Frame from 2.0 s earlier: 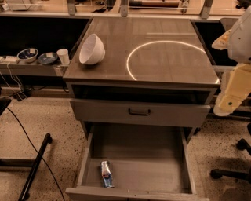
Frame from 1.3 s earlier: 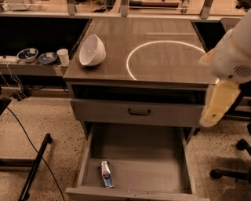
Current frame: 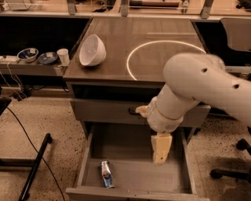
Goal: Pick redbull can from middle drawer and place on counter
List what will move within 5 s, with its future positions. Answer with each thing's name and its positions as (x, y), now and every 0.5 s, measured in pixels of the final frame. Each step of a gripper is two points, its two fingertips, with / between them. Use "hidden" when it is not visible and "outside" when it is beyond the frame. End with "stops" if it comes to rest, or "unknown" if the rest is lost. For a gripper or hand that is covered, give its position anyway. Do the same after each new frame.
robot gripper: (136, 110)/(158, 164) (130, 112)/(156, 163) (113, 129)/(145, 173) (98, 146)/(133, 183) (96, 150)/(132, 182) (94, 151)/(130, 180) (93, 152)/(130, 179) (92, 152)/(133, 173) (93, 153)/(133, 173) (97, 156)/(137, 172) (96, 160)/(136, 170)

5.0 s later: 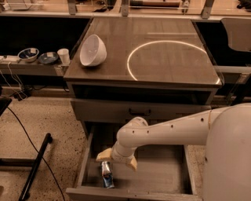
redbull can: (107, 174) (107, 174) (107, 174) (107, 174) (107, 174) (107, 174) (107, 174) (107, 174) (109, 174) (111, 175) (112, 174)
robot gripper: (96, 160)/(136, 170) (95, 161)/(134, 169) (97, 163)/(135, 169) (96, 163)/(133, 168) (94, 164)/(131, 168) (93, 168)/(130, 170) (92, 172)/(130, 173) (92, 174)/(127, 174) (97, 174)/(124, 175) (103, 175)/(121, 175) (104, 175)/(120, 176)

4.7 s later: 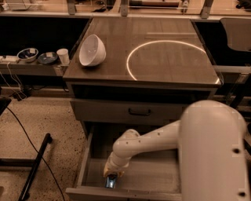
redbull can: (112, 175) (112, 174) (112, 174) (113, 173) (118, 164) (127, 157) (130, 153) (132, 143) (136, 122) (141, 101) (144, 90)
robot gripper: (104, 175)/(120, 175) (104, 175)/(120, 176) (104, 175)/(120, 177) (105, 174)/(120, 175) (111, 164)/(124, 168) (120, 157)/(130, 161) (123, 152)/(132, 156) (125, 143)/(134, 147) (129, 120)/(140, 126) (132, 98)/(145, 106) (135, 88)/(149, 97)

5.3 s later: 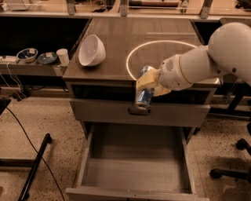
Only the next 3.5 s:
redbull can: (145, 88) (155, 75) (165, 63) (170, 57) (166, 63) (164, 66) (164, 65) (162, 65)
robot gripper: (136, 84)/(151, 95) (146, 72)/(162, 81) (155, 60)/(173, 67) (160, 54)/(179, 59) (156, 62)/(175, 65) (147, 58)/(173, 64) (128, 34)/(175, 48) (128, 21)/(176, 38)

